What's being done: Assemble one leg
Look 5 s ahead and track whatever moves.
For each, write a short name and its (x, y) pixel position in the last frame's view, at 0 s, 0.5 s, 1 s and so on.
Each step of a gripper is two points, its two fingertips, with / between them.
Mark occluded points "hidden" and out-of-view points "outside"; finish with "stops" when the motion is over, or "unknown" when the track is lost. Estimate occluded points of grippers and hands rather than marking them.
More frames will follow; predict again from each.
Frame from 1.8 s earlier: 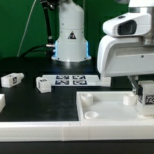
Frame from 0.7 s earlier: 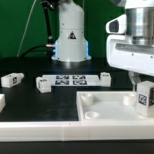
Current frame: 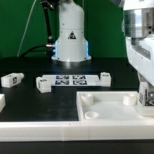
gripper: (146, 92)/(150, 97) (139, 90)/outside (134, 91)/outside (131, 94)/outside (136, 94)/outside (140, 94)/outside (139, 94)/(153, 96) (144, 93)/(153, 97) (149, 93)/(151, 98) (144, 90)/outside (138, 90)/outside

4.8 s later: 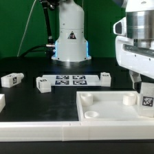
gripper: (140, 90)/outside (135, 91)/outside (133, 93)/outside (141, 94)/outside (141, 93)/outside (142, 93)/outside (146, 92)/(151, 97) (149, 92)/(149, 97) (146, 91)/(151, 100) (138, 90)/outside (132, 92)/outside

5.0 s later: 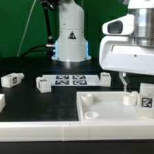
white table leg with tags: (147, 102) (147, 102) (146, 102) (146, 102) (147, 101) (147, 101) (147, 102) (147, 102) (147, 102) (146, 102) (142, 101)
gripper: (132, 92)/outside (132, 93)/outside (139, 93)/(153, 95) (140, 93)/(153, 96) (144, 92)/(151, 96) (146, 92)/(148, 97) (140, 90)/(150, 100) (133, 91)/outside (131, 93)/outside (129, 95)/outside (137, 95)/(152, 96)

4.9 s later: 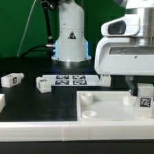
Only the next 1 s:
white table leg with tags: (145, 102) (133, 101) (130, 100)
white square tabletop: (113, 109) (107, 106) (105, 107)
gripper: (138, 95)/(152, 96) (126, 94)/(140, 96) (119, 93)/(137, 97)

